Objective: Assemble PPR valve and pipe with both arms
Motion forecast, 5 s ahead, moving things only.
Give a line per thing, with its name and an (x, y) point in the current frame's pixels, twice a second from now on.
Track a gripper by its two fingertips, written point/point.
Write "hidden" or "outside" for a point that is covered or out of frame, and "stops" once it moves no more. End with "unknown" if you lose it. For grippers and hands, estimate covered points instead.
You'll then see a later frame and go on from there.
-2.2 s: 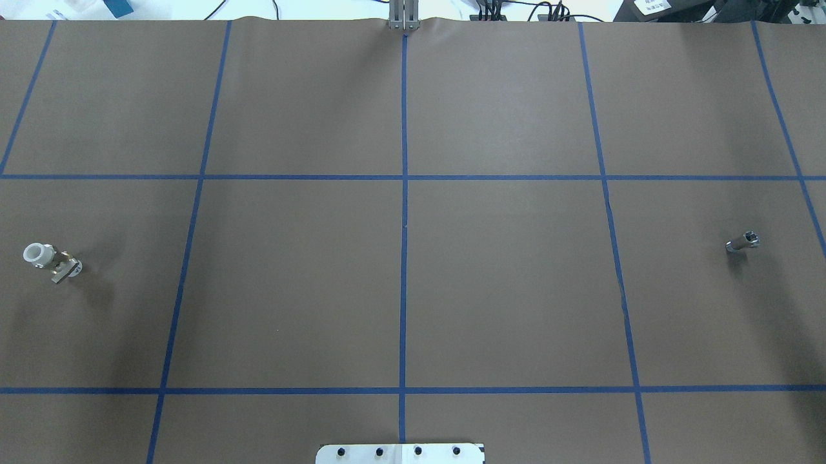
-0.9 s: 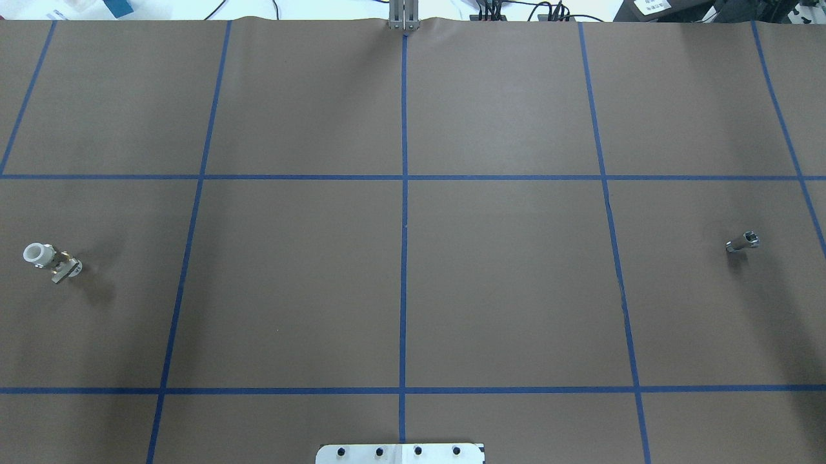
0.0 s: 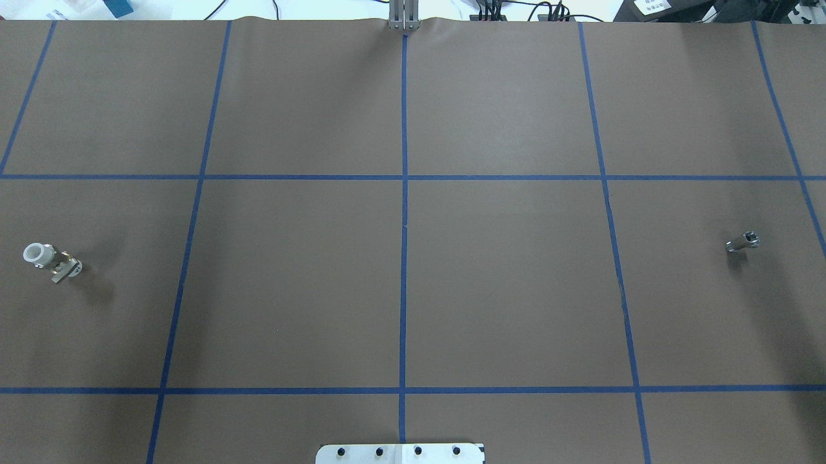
white PPR valve with metal handle: (53, 263) (53, 263) (53, 263) (53, 263) (53, 263) (53, 263) (53, 263) (53, 263) (67, 254) (107, 231) (227, 189)
robot's left gripper: outside outside outside outside/(0, 214) (10, 238)/(63, 242) (11, 247)/(63, 251) (13, 251)/(61, 254) (21, 254)/(56, 256) (37, 256)/(57, 257) (90, 220)/(110, 218) (215, 187)/(236, 184)

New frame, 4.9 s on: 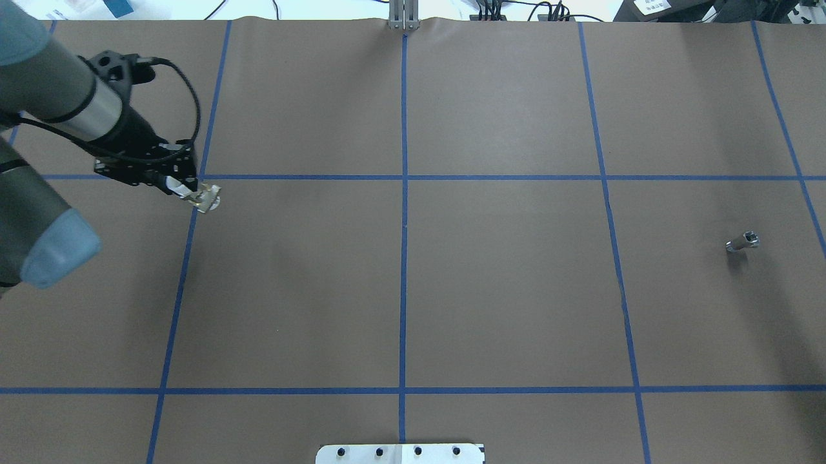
white PPR valve with metal handle: (194, 193) (322, 177) (366, 180) (401, 186) (405, 194) (407, 199) stops
robot's left gripper: (181, 188)/(202, 186) (308, 175)/(328, 172) (368, 167)/(388, 164) (386, 182)/(405, 180) (388, 191)/(407, 189) (393, 195)/(412, 193) (393, 196)/(412, 193) (388, 195)/(417, 191) (366, 175)/(415, 165) (266, 178)/(321, 171) (137, 177)/(195, 180)
robot's right gripper: outside outside outside outside outside outside outside outside outside (811, 223)/outside (738, 212)/(785, 208)

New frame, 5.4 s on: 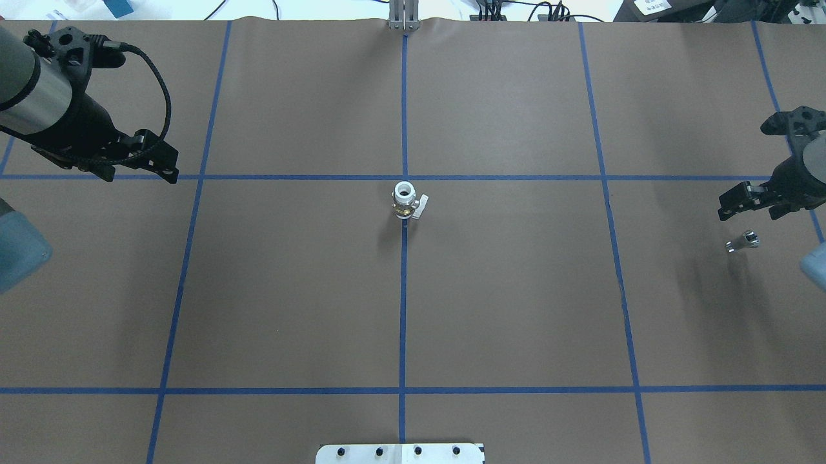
short metal pipe fitting: (742, 242) (742, 242) (742, 242) (742, 242) (742, 242) (741, 242) (725, 227) (640, 196) (504, 175) (423, 176) (399, 178)
robot's left gripper: (116, 174)/(174, 177) (116, 174)/(175, 176) (117, 175)/(176, 178) (117, 175)/(176, 178) (116, 175)/(175, 178) (116, 175)/(175, 177) (116, 176)/(175, 178) (104, 173)/(163, 177) (51, 161)/(109, 173) (1, 154)/(59, 172) outside/(55, 173)
robot's right gripper: (721, 217)/(769, 216) (720, 227)/(762, 226) (725, 233)/(761, 233) (730, 238)/(766, 238) (730, 239)/(762, 239) (733, 241)/(751, 240) (729, 235)/(742, 234) (643, 181)/(657, 182) (494, 170)/(510, 173) (398, 176)/(415, 179) (391, 182)/(407, 185)

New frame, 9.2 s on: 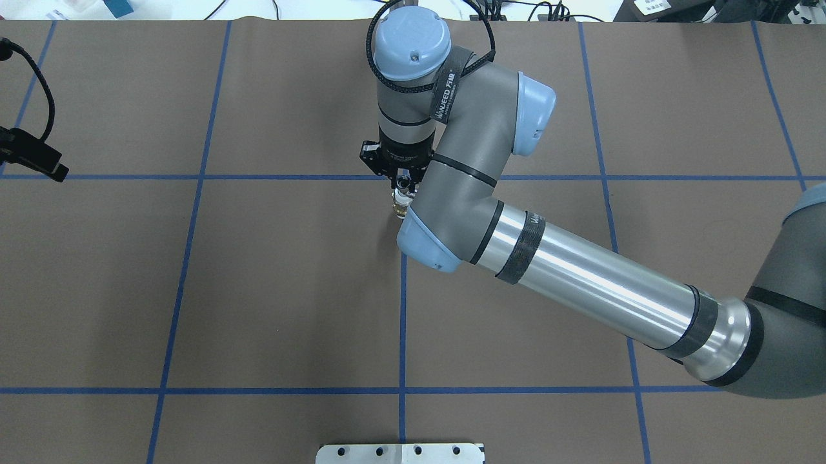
robot's left gripper: (6, 159)/(62, 174) (6, 159)/(62, 174) (5, 160)/(62, 174) (3, 160)/(60, 174) outside/(40, 176) outside outside outside outside outside outside
robot's right gripper: (396, 186)/(411, 189) (394, 185)/(418, 189) (384, 172)/(427, 180) (464, 170)/(517, 181) (649, 181)/(703, 179) (790, 194)/outside (825, 183)/outside outside outside outside outside

